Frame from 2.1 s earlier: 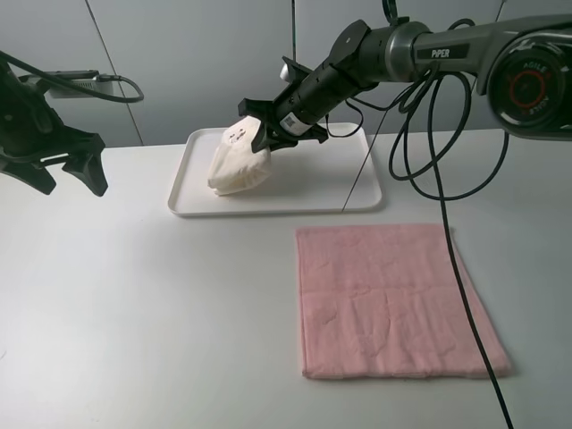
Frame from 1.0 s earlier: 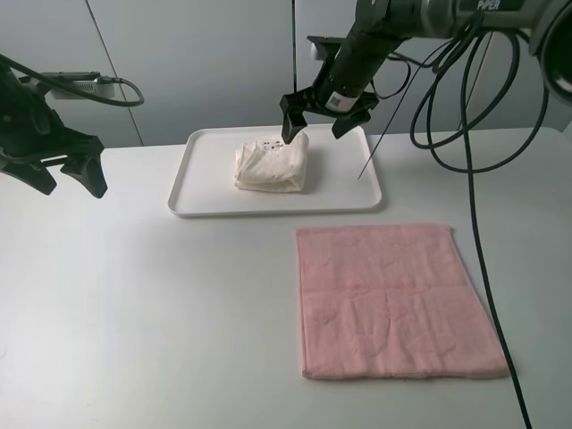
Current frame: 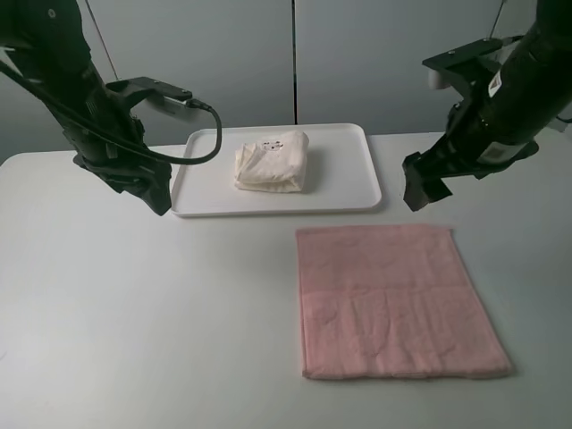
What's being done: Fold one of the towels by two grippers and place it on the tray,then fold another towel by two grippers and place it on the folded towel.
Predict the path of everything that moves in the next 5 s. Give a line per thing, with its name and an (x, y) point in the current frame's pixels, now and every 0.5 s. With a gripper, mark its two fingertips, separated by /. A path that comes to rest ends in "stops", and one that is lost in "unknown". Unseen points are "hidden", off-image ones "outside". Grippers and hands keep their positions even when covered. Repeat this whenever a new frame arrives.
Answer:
left gripper: (122, 191)/(164, 214) (232, 273)/(249, 286) (262, 303)/(274, 324) (291, 333)/(299, 363) (304, 350)/(310, 385) (306, 360)/(311, 397) (308, 367)/(313, 407) (308, 367)/(313, 407) (308, 367)/(313, 407) (308, 368)/(312, 401) (309, 373)/(311, 384)
right gripper: (413, 209)/(447, 193) (485, 288)/(514, 274) (500, 332)/(520, 306) (515, 376)/(525, 339) (522, 396)/(529, 353) (524, 403)/(532, 358) (525, 412)/(534, 365) (521, 423)/(532, 376) (522, 427)/(521, 381) (512, 426)/(508, 377) (487, 385)/(486, 369)

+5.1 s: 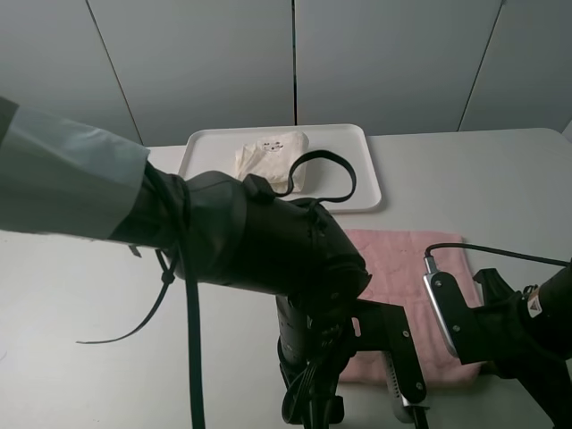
pink towel: (393, 308) (390, 301) (387, 297) (387, 296) (386, 285) (383, 265) (376, 257) (377, 255) (379, 253) stops
left gripper: (309, 374)/(311, 379) (308, 368)/(310, 372) (308, 355)/(309, 360) (307, 348)/(309, 352) (308, 309)/(310, 313) (302, 261)/(304, 266) (302, 233)/(304, 237) (302, 218)/(305, 222) (298, 218)/(308, 228) (293, 218)/(311, 234) (280, 220)/(309, 237)
right gripper: (481, 373)/(481, 367) (470, 361)/(470, 356) (467, 355)/(467, 350) (467, 355)/(467, 346) (466, 327)/(465, 316) (460, 301)/(463, 292) (445, 273)/(446, 267) (433, 253)/(434, 247) (429, 248)/(428, 238) (425, 243)/(423, 229) (425, 235)/(427, 221)

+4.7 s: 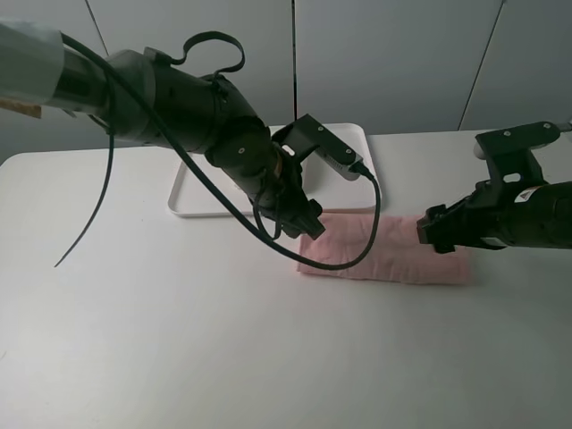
pink towel: (382, 249) (382, 249) (382, 249) (382, 249) (382, 249) (382, 249) (383, 249) (384, 249) (382, 248) (376, 247) (360, 243)
left gripper: (291, 218)/(313, 237) (264, 214)/(303, 232) (258, 222)/(304, 237) (265, 236)/(309, 247) (265, 240)/(309, 250) (265, 240)/(309, 250) (265, 241)/(310, 251) (266, 241)/(310, 251) (266, 241)/(310, 251) (261, 241)/(307, 252) (260, 241)/(304, 253)
right gripper: (424, 241)/(420, 225) (420, 213)/(453, 211) (441, 211)/(508, 219) (450, 227)/(515, 234) (440, 239)/(501, 244) (439, 257)/(495, 262) (435, 263)/(483, 266) (436, 263)/(468, 265) (438, 262)/(446, 258) (429, 252)/(436, 249) (394, 235)/(400, 231)

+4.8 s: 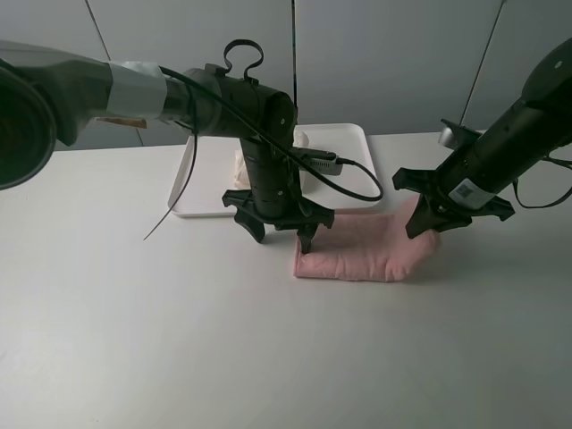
pink towel: (367, 244) (351, 242) (335, 241) (332, 242) (331, 242) (329, 240) (330, 243) (331, 243) (331, 243) (330, 243) (341, 225)
left gripper: (260, 241)/(305, 253) (260, 241)/(304, 253) (260, 241)/(304, 253) (259, 239)/(303, 252) (255, 207)/(303, 219) (252, 161)/(301, 172) (246, 153)/(293, 167) (245, 153)/(291, 168) (245, 153)/(291, 169) (244, 153)/(290, 169) (244, 156)/(290, 173)
right gripper: (409, 237)/(416, 233) (376, 232)/(383, 229) (343, 230)/(350, 228) (336, 232)/(342, 231) (335, 230)/(341, 229) (321, 217)/(327, 218) (302, 215)/(326, 232) (337, 212)/(370, 229) (344, 228)/(377, 246) (339, 236)/(371, 254) (349, 219)/(373, 232)

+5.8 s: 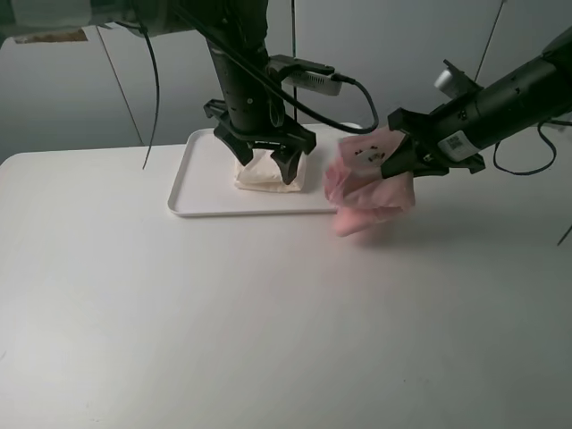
pink towel: (369, 181) (355, 113) (270, 87) (250, 117) (263, 140) (270, 155) (275, 167) stops
left gripper: (245, 164)/(288, 184) (200, 219)/(243, 245) (212, 251)/(237, 265) (214, 253)/(239, 265) (214, 253)/(239, 265) (211, 251)/(236, 263) (207, 248)/(232, 260) (116, 195)/(147, 205) (36, 147)/(71, 157) outside outside
right gripper: (382, 175)/(388, 174) (368, 106)/(374, 106) (282, 79)/(289, 80) (261, 109)/(268, 112) (273, 130)/(286, 137) (287, 107)/(316, 109) (301, 70)/(349, 64) (363, 42)/(432, 28) (449, 84)/(521, 72) (525, 217)/(570, 223) outside

